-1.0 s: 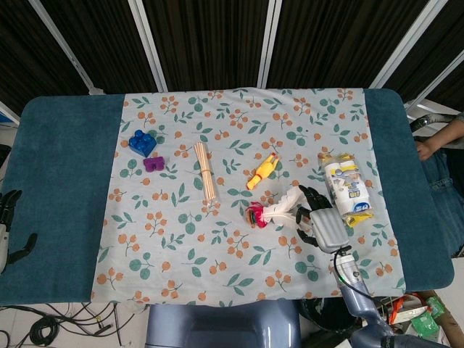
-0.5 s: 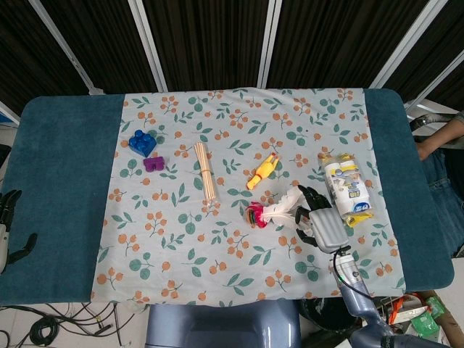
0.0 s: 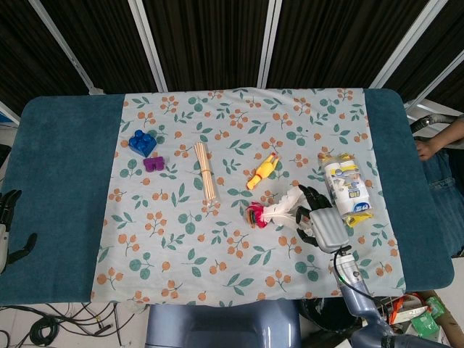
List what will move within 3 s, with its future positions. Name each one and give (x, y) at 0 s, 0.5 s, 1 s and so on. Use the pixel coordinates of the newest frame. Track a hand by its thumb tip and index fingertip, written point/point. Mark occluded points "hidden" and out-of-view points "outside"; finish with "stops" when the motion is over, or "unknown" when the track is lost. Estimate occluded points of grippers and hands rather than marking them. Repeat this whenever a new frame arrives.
white feather shuttlecock with red base: (275, 211) (272, 210) (264, 210) (255, 209) (246, 209) (243, 209) (242, 209)
right robot hand: (298, 230)/(298, 223) (293, 226)/(292, 220) (272, 218)/(272, 213) (247, 217)/(246, 213) (231, 221)/(220, 203) (229, 223)/(208, 192) (260, 218)/(244, 180)

